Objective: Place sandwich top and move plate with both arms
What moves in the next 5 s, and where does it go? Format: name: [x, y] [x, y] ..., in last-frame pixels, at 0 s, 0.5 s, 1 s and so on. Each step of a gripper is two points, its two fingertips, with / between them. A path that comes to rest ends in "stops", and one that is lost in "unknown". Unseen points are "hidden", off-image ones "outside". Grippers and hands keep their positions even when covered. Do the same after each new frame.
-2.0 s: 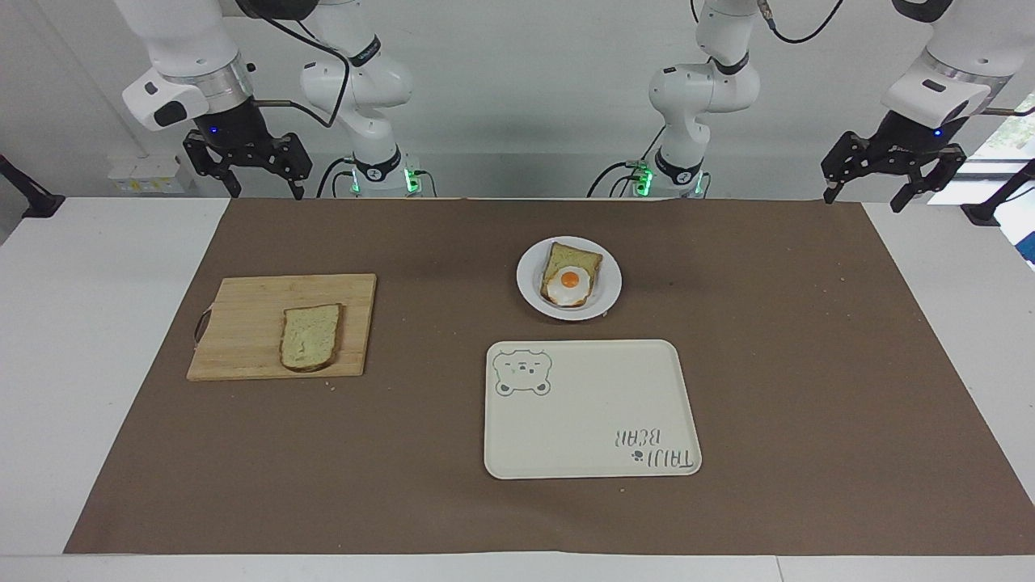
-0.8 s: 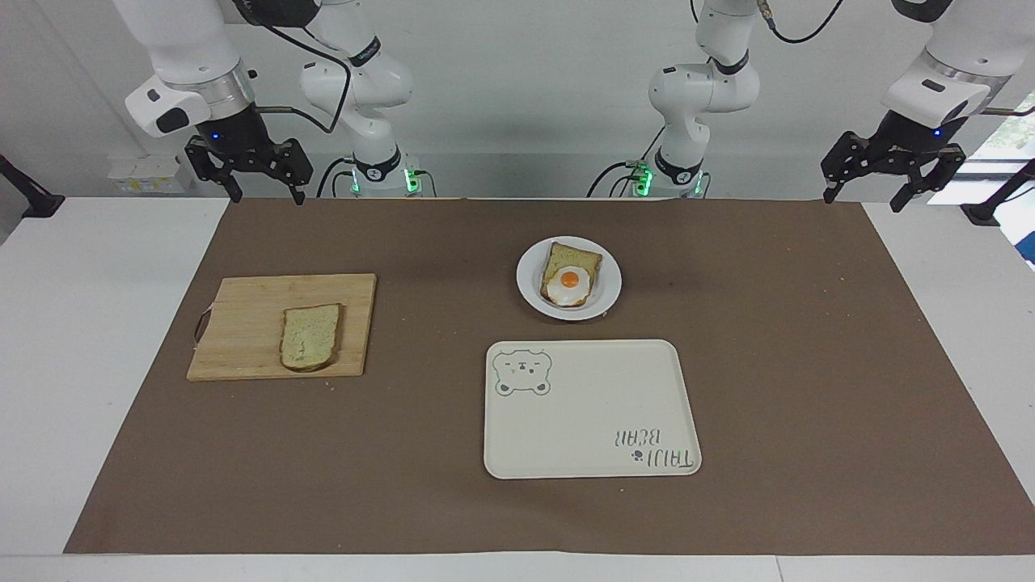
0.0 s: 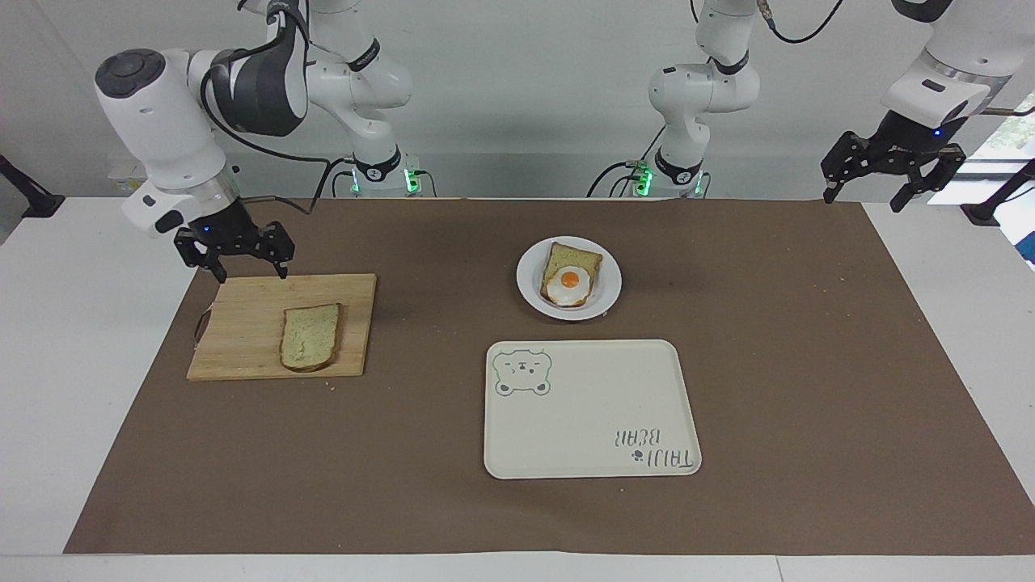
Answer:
plain bread slice: [310, 336] [310, 336] [310, 336] [310, 336] [309, 337] [310, 337] [312, 331] [311, 300] [347, 271] [418, 261] [498, 255]
robot's right gripper: [225, 279]/[282, 275] [225, 339]/[278, 329] [249, 363]/[295, 351] [260, 361]/[301, 349] [282, 358]/[293, 355] [285, 357]/[290, 355] [284, 346]/[288, 345] [284, 312]/[288, 310] [325, 287]/[330, 284] [395, 276]/[400, 274] [480, 266]/[484, 264]

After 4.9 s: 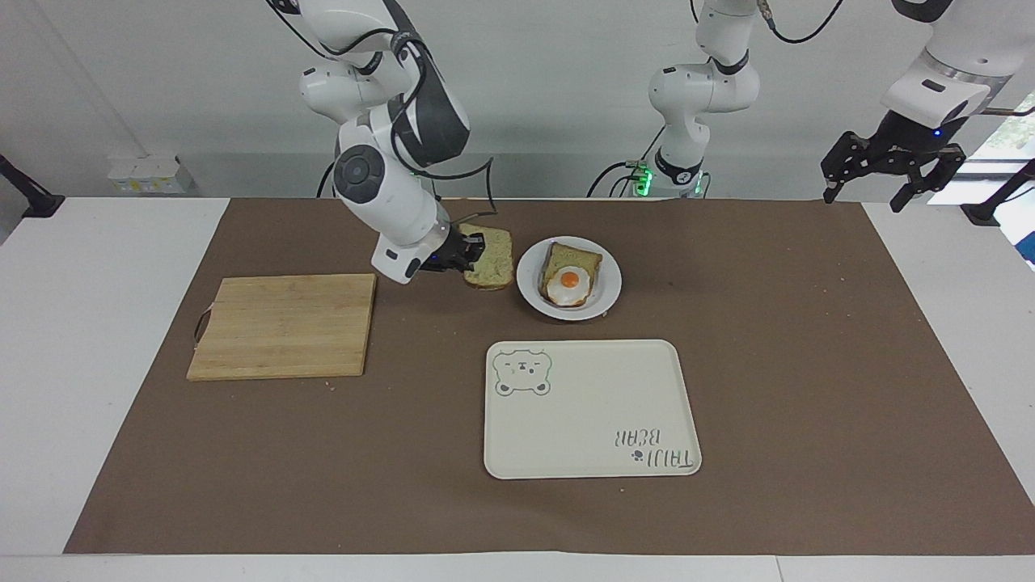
plain bread slice: [485, 257] [543, 249] [570, 256] [579, 265] stops
robot's right gripper: [465, 269]/[469, 268] [525, 257]/[529, 256] [547, 262]/[551, 261] [559, 275]/[564, 274] [562, 281]/[567, 280] [549, 286]/[575, 280] [499, 305]/[544, 295] [419, 294]/[467, 291] [348, 283]/[396, 285] [269, 263]/[324, 265] [233, 203]/[293, 207]

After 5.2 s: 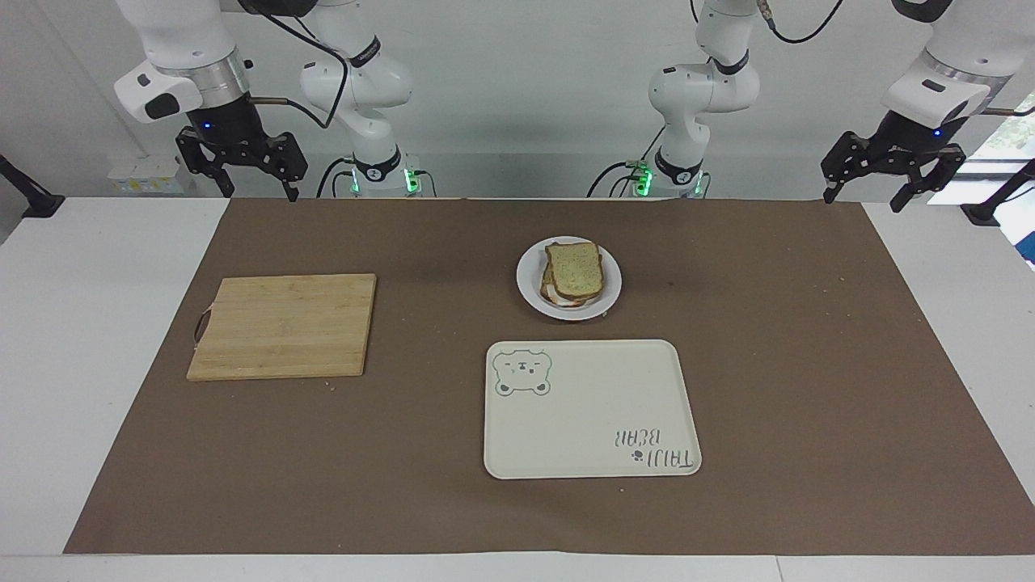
robot's left gripper: [831, 199]/[894, 206] [831, 199]/[894, 206] [831, 199]/[894, 206] [831, 199]/[894, 206] [831, 199]/[894, 206] [831, 199]/[894, 206] [831, 199]/[894, 206] [831, 199]/[894, 206] [828, 199]/[891, 206] [761, 190]/[813, 208] [658, 226]/[697, 248]

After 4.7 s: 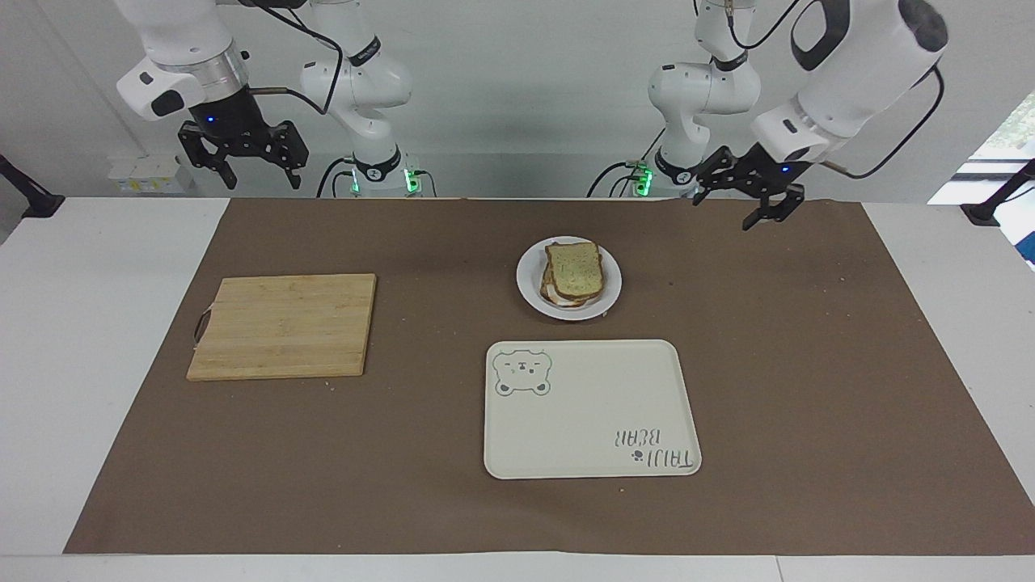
plain bread slice: [574, 270] [574, 270] [574, 270] [574, 270] [574, 270] [572, 277] [596, 308] [603, 350] [607, 387] [599, 396] [598, 396]
white round plate: [569, 278] [569, 278] [569, 278] [569, 278] [569, 279] [568, 286] [593, 320] [599, 363] [603, 401] [593, 409] [593, 409]
bread slice with fried egg: [571, 275] [571, 275] [571, 275] [571, 275] [570, 275] [569, 285] [593, 318] [599, 361] [603, 398] [595, 404] [595, 404]
robot's left gripper: [700, 202]/[747, 224] [642, 240]/[677, 261] [624, 258]/[649, 279] [607, 275]/[624, 290] [609, 281]/[611, 282] [611, 286]/[612, 287] [646, 319]/[647, 320] [662, 375]/[663, 376] [650, 390]/[653, 392] [641, 387]/[662, 397] [683, 386]/[719, 403]

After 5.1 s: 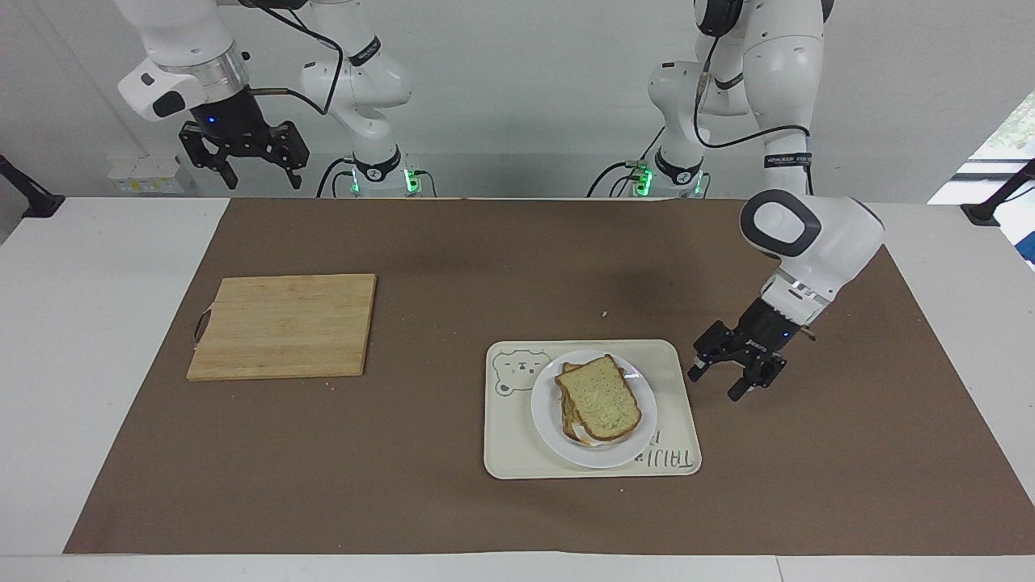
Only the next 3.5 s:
robot's left gripper: [694, 381]/[731, 398] [760, 303]/[810, 322] [815, 213]/[877, 224] [838, 174]/[901, 184] stops

